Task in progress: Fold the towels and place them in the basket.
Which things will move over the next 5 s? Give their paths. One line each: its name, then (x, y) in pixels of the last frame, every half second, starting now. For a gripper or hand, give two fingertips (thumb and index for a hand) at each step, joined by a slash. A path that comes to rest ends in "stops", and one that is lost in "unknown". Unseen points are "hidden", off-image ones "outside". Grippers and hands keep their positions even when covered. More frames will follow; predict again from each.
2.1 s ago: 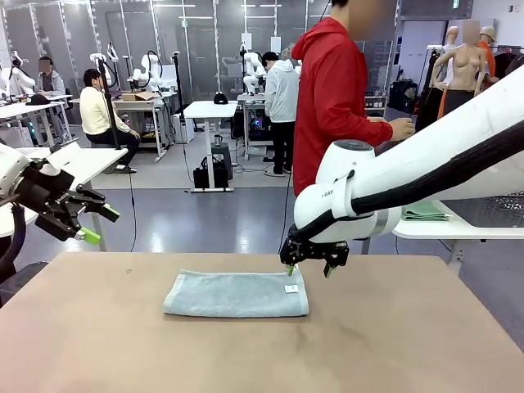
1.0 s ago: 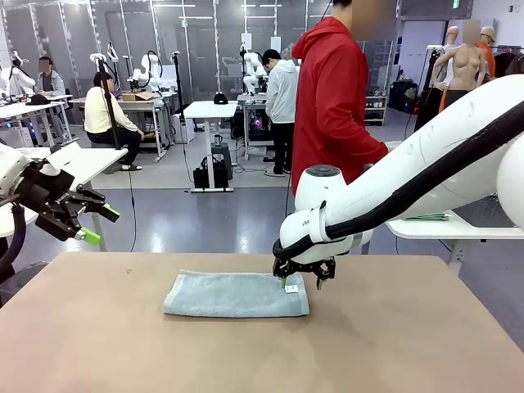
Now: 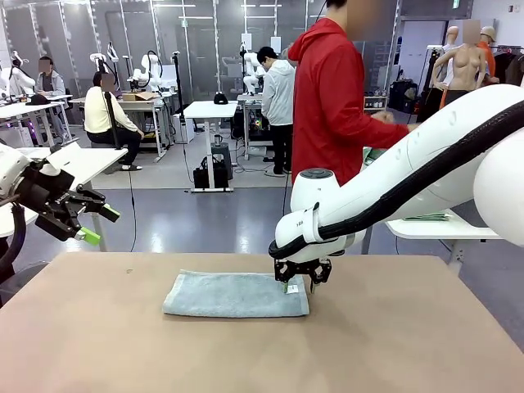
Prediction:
light blue towel: (237, 294) (237, 294) (240, 294) (243, 293) (243, 291) (241, 290) (231, 288) stops
hand on the right: (388, 114)/(394, 120) outside outside (387, 136)/(393, 142) outside outside outside outside outside outside outside
robot's right gripper: (311, 292)/(287, 290) (302, 292)/(293, 292) (299, 291)/(297, 291) (315, 283)/(313, 283) (300, 266)/(298, 266) (248, 261)/(246, 261) (218, 263)/(216, 263) (216, 263)/(210, 262) (225, 264)/(199, 260) (254, 265)/(230, 262) (278, 272)/(254, 267)

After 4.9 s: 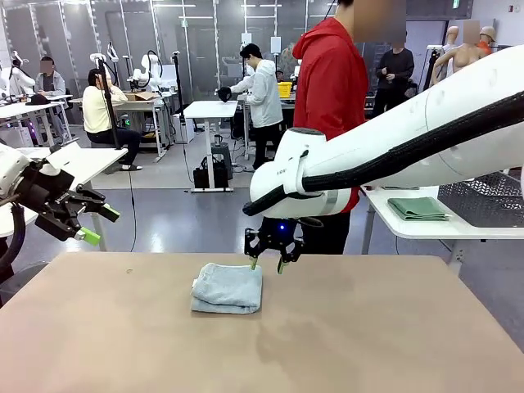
light blue towel: (228, 289) (228, 289) (228, 289) (228, 289) (228, 289) (228, 289) (227, 289) (227, 289) (227, 290) (227, 290) (264, 284)
gray towel: (399, 183) hidden hidden hidden hidden hidden hidden hidden hidden hidden (418, 202)
robot's right gripper: (278, 271)/(253, 266) (278, 272)/(253, 267) (277, 271)/(253, 266) (275, 270)/(251, 265) (271, 282)/(248, 277) (271, 288)/(249, 282) (262, 291)/(245, 285) (253, 289)/(248, 287) (251, 289)/(248, 288) (250, 289)/(248, 288) (280, 274)/(278, 273)

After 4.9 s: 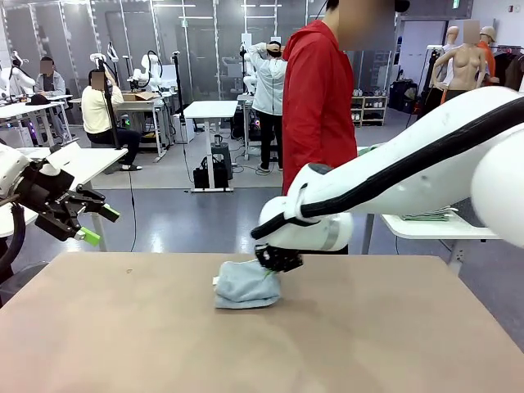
light blue towel: (247, 284) (331, 282) (384, 280) (400, 278) (403, 279) stops
white towel: (393, 151) (393, 151) (393, 151) (393, 151) (393, 151) (394, 150) (401, 141) (393, 136) (359, 143) (326, 151) (296, 164)
hand on the left: outside (370, 214)/(360, 220) (368, 227)/(358, 233) (350, 226)/(340, 231) (338, 203)/(330, 208) (319, 193)/(314, 198) (314, 191)/(309, 197) (318, 181)/(314, 188) (313, 164)/(309, 172) (308, 146)/(304, 155) (291, 145)/(287, 154)
hand on the right: outside outside outside outside (380, 143)/(388, 145) (384, 142)/(391, 142) (394, 125)/(400, 124) (390, 112)/(396, 112) (361, 121)/(367, 124) (332, 130)/(338, 135) (307, 139)/(312, 146)
robot's right gripper: (268, 277)/(265, 277) (346, 270)/(343, 270) (408, 268)/(405, 267) (423, 264)/(415, 264) (431, 263)/(411, 261) (437, 238)/(409, 235) (437, 202)/(395, 199) stops

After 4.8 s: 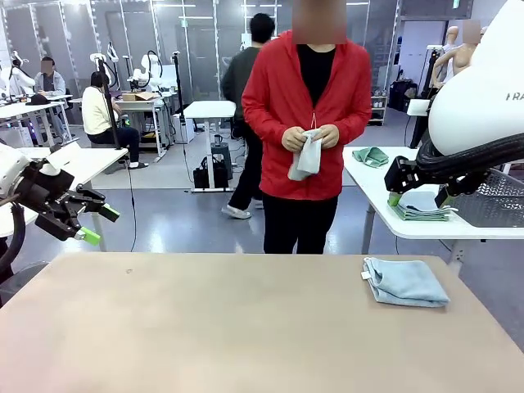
white towel: (306, 156) (281, 176) (256, 196) (248, 223) (234, 278) (237, 298) (240, 317) stops
hand on the left: (305, 136)/(301, 145) (271, 159)/(267, 167) (236, 182)/(232, 190) (203, 180)/(204, 191) (179, 170)/(170, 187) (186, 207)/(178, 225) (193, 245)/(185, 263) (209, 251)/(202, 267) (227, 250)/(222, 262) (246, 248)/(241, 256) outside
hand on the right: (315, 135)/(320, 142) (294, 145)/(300, 152) (273, 156)/(280, 162) (290, 178)/(292, 187) (309, 180)/(320, 195) (301, 214)/(307, 229) (293, 247)/(295, 263) outside outside outside outside
robot's left gripper: (98, 242)/(117, 219) (98, 242)/(117, 219) (98, 242)/(117, 219) (98, 242)/(117, 219) (98, 242)/(117, 219) (98, 242)/(117, 219) (98, 242)/(117, 219) (99, 240)/(118, 217) (138, 236)/(156, 209) (156, 276)/(169, 247) (152, 301)/(164, 272)
robot's right gripper: (435, 205)/(393, 202) (435, 205)/(393, 202) (435, 205)/(393, 202) (435, 205)/(393, 202) (435, 205)/(393, 202) (435, 205)/(393, 202) (435, 205)/(393, 202) (432, 205)/(388, 204) (352, 216)/(321, 234) (323, 257)/(321, 284) (315, 254)/(319, 284)

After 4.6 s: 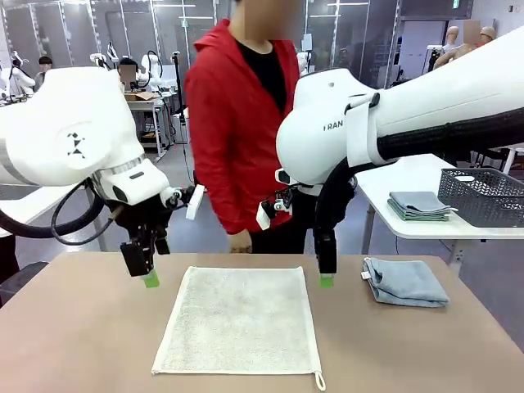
green towel: hidden hidden hidden hidden (383, 160) (381, 162) (396, 152) (432, 142) (401, 168) (392, 174) (393, 174)
hand on the left: (250, 248)/(245, 255) outside outside outside (409, 145)/(408, 155) (409, 144)/(408, 154) (428, 120)/(429, 130) (433, 115)/(434, 125) (390, 156)/(386, 166) (397, 164)/(395, 173) (418, 163)/(421, 170)
robot's left gripper: (154, 282)/(167, 253) (152, 303)/(165, 273) (152, 303)/(165, 274) (156, 318)/(169, 286) (149, 359)/(163, 321) (151, 379)/(164, 341) (153, 385)/(165, 347) (155, 386)/(168, 347) (155, 388)/(169, 349) (156, 386)/(168, 352) (157, 381)/(169, 351)
robot's right gripper: (323, 260)/(324, 287) (315, 255)/(319, 285) (315, 255)/(319, 286) (313, 269)/(317, 301) (315, 302)/(317, 340) (316, 329)/(318, 367) (315, 345)/(316, 384) (312, 356)/outside (312, 357)/outside (313, 360)/outside (314, 360)/(317, 391)

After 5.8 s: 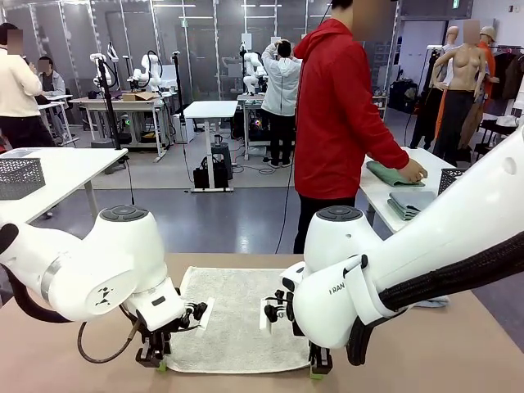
white towel: (241, 321) (241, 321) (241, 319) (241, 318) (240, 309) (240, 309) (239, 303) (239, 299) (239, 296) stops
green towel: (394, 174) (395, 175) (395, 171) (396, 167) (396, 172) (395, 172) hidden hidden hidden hidden (419, 204)
hand on the left: (423, 172)/(427, 178) (414, 174)/(418, 178) (406, 173)/(408, 178) (399, 172)/(397, 179) (391, 176)/(386, 183) (395, 175)/(394, 183) outside outside outside outside (434, 204)/(431, 212)
hand on the right: outside outside outside (399, 154)/(409, 153) (397, 172)/(405, 173) (385, 158)/(391, 160) outside outside outside outside (439, 201)/(446, 207)
robot's left gripper: (161, 370)/(166, 358) (164, 364)/(165, 362) (164, 364)/(165, 362) (164, 361)/(165, 358) (164, 324)/(165, 322) (163, 321)/(163, 318) (172, 301)/(173, 299) (182, 279)/(183, 277) (181, 275)/(182, 273) (184, 277)/(185, 275) (181, 280)/(182, 274)
robot's right gripper: (314, 373)/(314, 375) (313, 370)/(313, 373) (314, 367)/(314, 370) (312, 364)/(313, 367) (303, 327)/(303, 330) (302, 321)/(302, 324) (306, 297)/(306, 299) (299, 276)/(300, 278) (300, 269)/(301, 271) stops

